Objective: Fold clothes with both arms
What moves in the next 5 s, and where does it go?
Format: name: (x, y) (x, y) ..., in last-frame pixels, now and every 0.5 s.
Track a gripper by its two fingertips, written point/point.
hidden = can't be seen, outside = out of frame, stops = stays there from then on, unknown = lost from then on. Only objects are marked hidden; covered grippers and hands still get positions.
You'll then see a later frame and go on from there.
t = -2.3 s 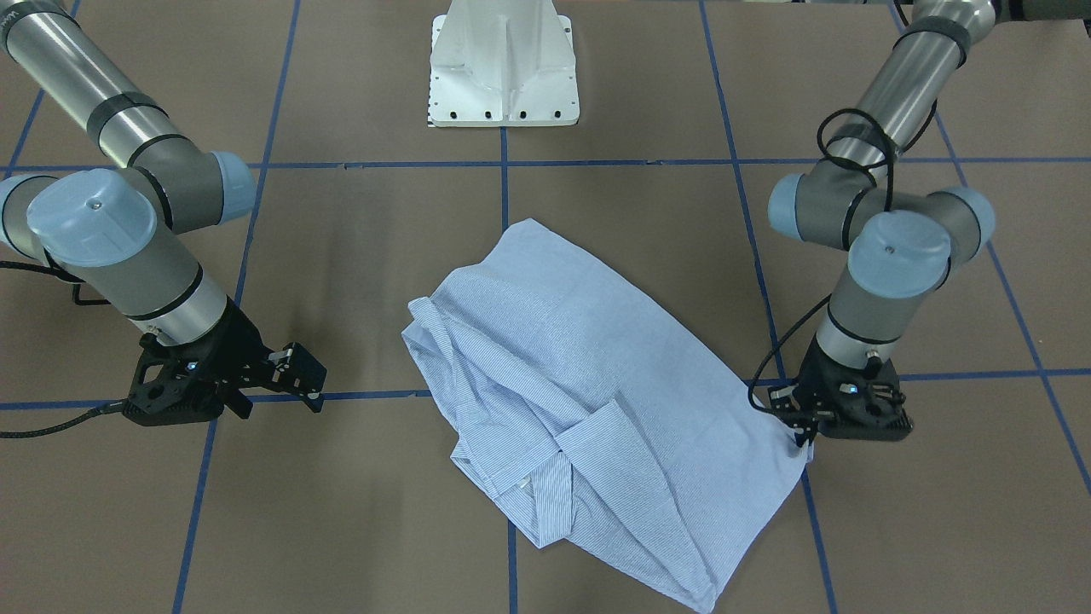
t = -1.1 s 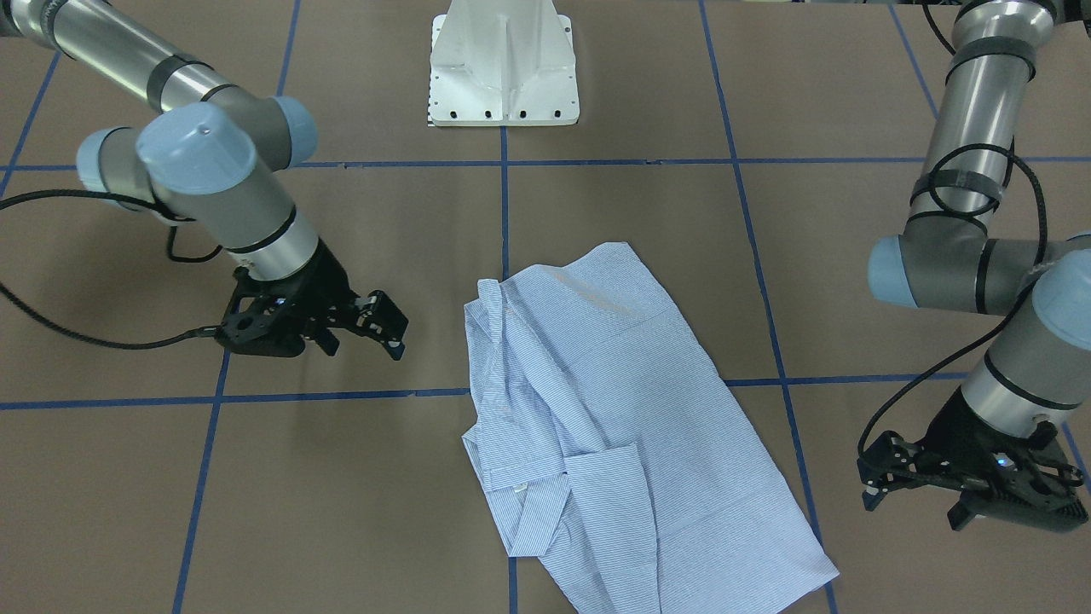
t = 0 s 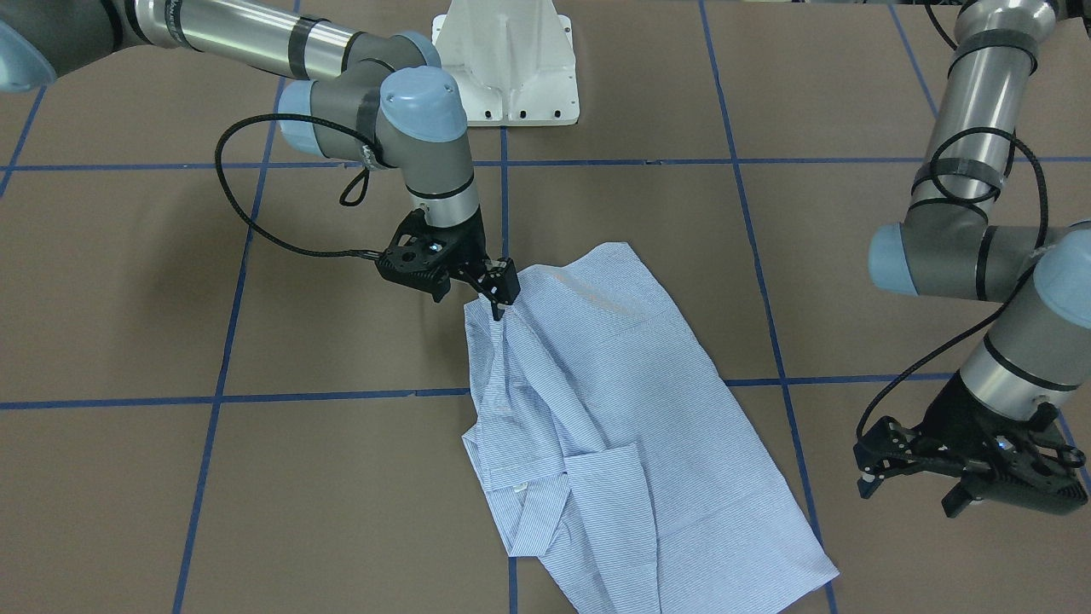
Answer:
light blue striped shirt: (629, 440) (629, 440) (627, 439) (623, 436) (610, 424) (586, 399) (562, 375) stops
robot's left gripper: (943, 510)/(864, 491) (935, 505)/(858, 488) (931, 504)/(854, 487) (929, 503)/(852, 486) (920, 500)/(844, 484) (917, 500)/(842, 483) (890, 481)/(817, 464) (854, 438)/(786, 419) stops
robot's right gripper: (502, 320)/(447, 303) (503, 330)/(450, 313) (510, 324)/(465, 311) (503, 317)/(481, 311) (460, 294)/(457, 293) (450, 233)/(447, 232) (465, 210)/(461, 209) (471, 226)/(427, 222) (489, 265)/(424, 267) (493, 264)/(435, 275) (508, 275)/(459, 286)

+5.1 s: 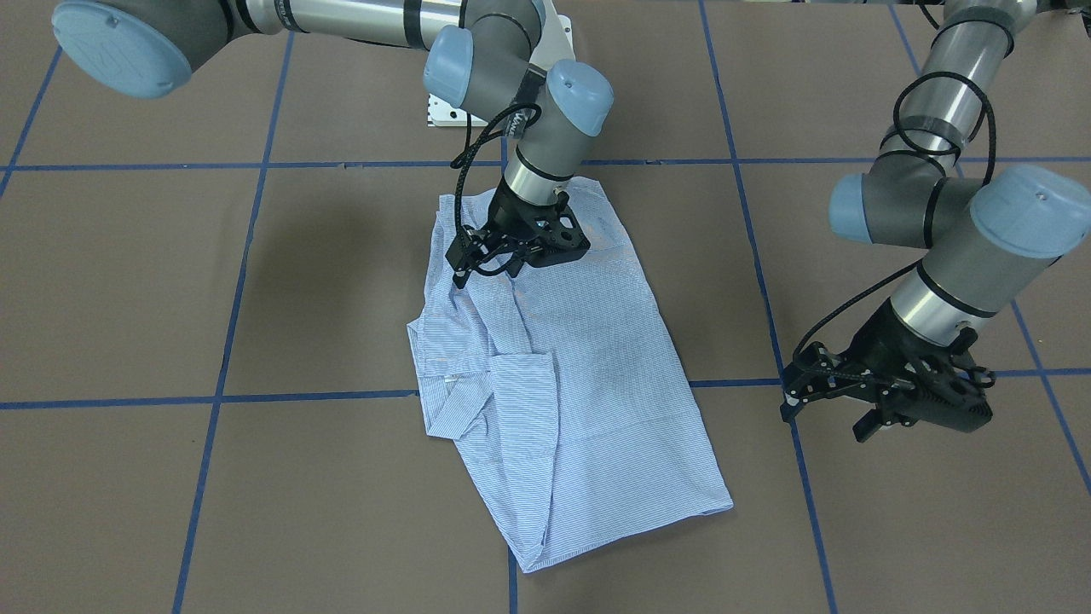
robot's left gripper: (853, 436)/(786, 417) (853, 436)/(786, 417) (852, 436)/(784, 416) (849, 436)/(782, 417) (847, 436)/(779, 416) (842, 431)/(775, 412) (812, 360)/(751, 342) (708, 240)/(657, 223) (634, 198)/(584, 195) (617, 189)/(571, 194) (614, 193)/(575, 200)
robot's right gripper: (508, 275)/(459, 285) (504, 273)/(459, 282) (495, 275)/(451, 283) (468, 295)/(422, 305) (348, 308)/(292, 321) (362, 296)/(297, 310) (422, 279)/(354, 288) (416, 259)/(349, 267) stops

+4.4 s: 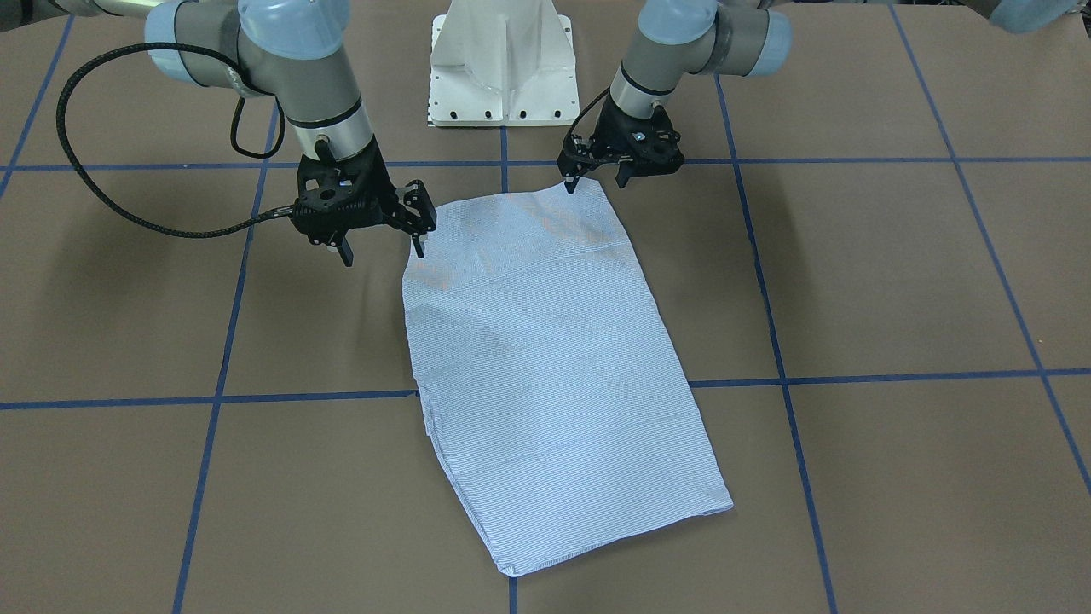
robot's left gripper: (618, 187)/(570, 191) (615, 194)/(575, 201) (608, 189)/(569, 196) (606, 193)/(569, 200) (604, 198)/(568, 205) (592, 198)/(566, 202) (576, 198)/(575, 198) stops
robot's right gripper: (419, 255)/(354, 263) (420, 254)/(355, 262) (421, 253)/(356, 262) (421, 253)/(356, 262) (422, 253)/(357, 261) (423, 252)/(358, 260) (427, 234)/(369, 230) (451, 203)/(407, 186) (456, 210)/(417, 189) (465, 226)/(428, 206) (470, 233)/(435, 214)

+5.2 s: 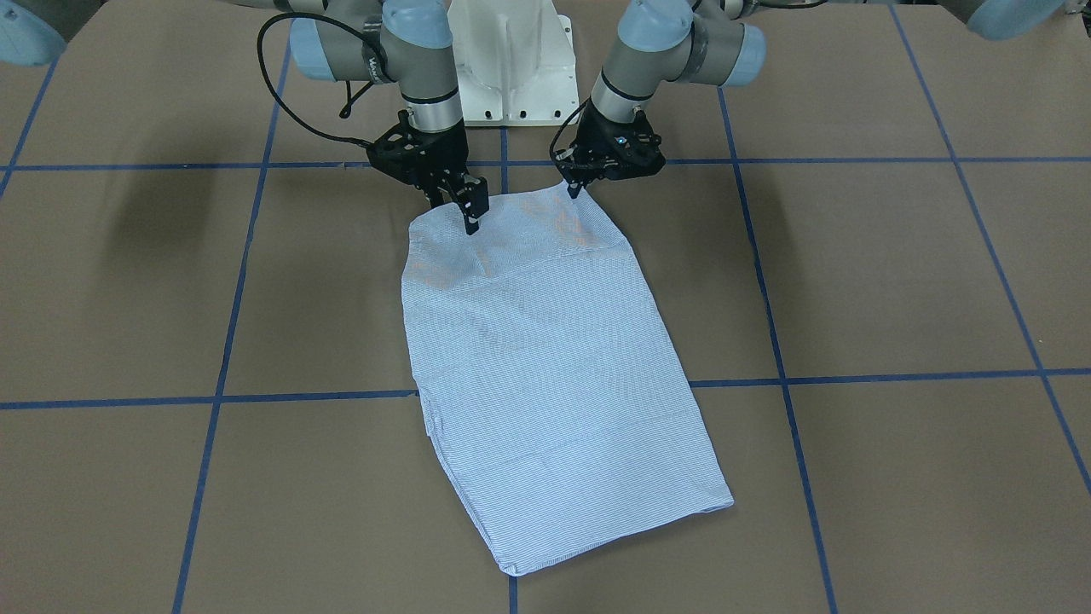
light blue striped shirt: (556, 373) (553, 366) (550, 358) (528, 295) (508, 235) (513, 247) (515, 271) (518, 296) (520, 319) (520, 325) (520, 330)
robot's left gripper: (573, 197)/(573, 197) (573, 196)/(572, 196) (567, 186)/(566, 186) (545, 126)/(544, 126) (554, 74)/(553, 74) (586, 157)/(585, 157) (599, 246)/(598, 246) (609, 329)/(608, 329) (617, 376)/(616, 376) (642, 391)/(620, 393) (755, 392)/(691, 380)
robot's right gripper: (471, 232)/(441, 216) (463, 230)/(458, 227) (460, 225)/(458, 224) (455, 149)/(454, 148) (435, 73)/(433, 72) (463, 152)/(461, 151) (465, 246)/(462, 245) (480, 351)/(478, 350) (472, 372)/(470, 371) (478, 381)/(453, 374) (436, 409)/(367, 398)

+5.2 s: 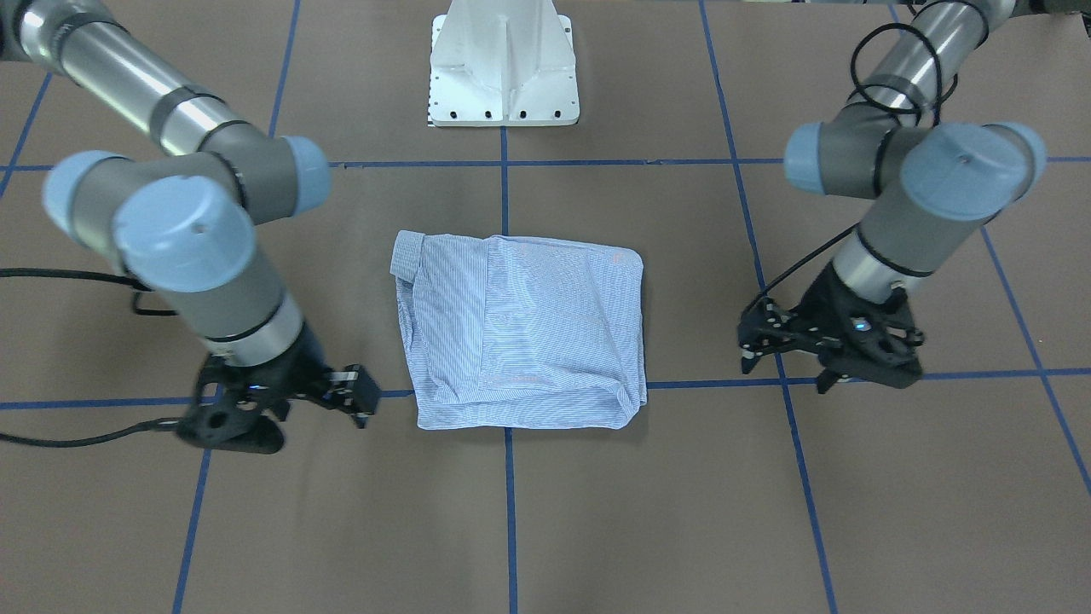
robot's left gripper: (833, 386)/(764, 366) (1033, 356)/(958, 326) outside/(1089, 262) outside outside outside stops
robot's right gripper: (344, 422)/(271, 418) (66, 423)/outside outside outside outside outside outside stops

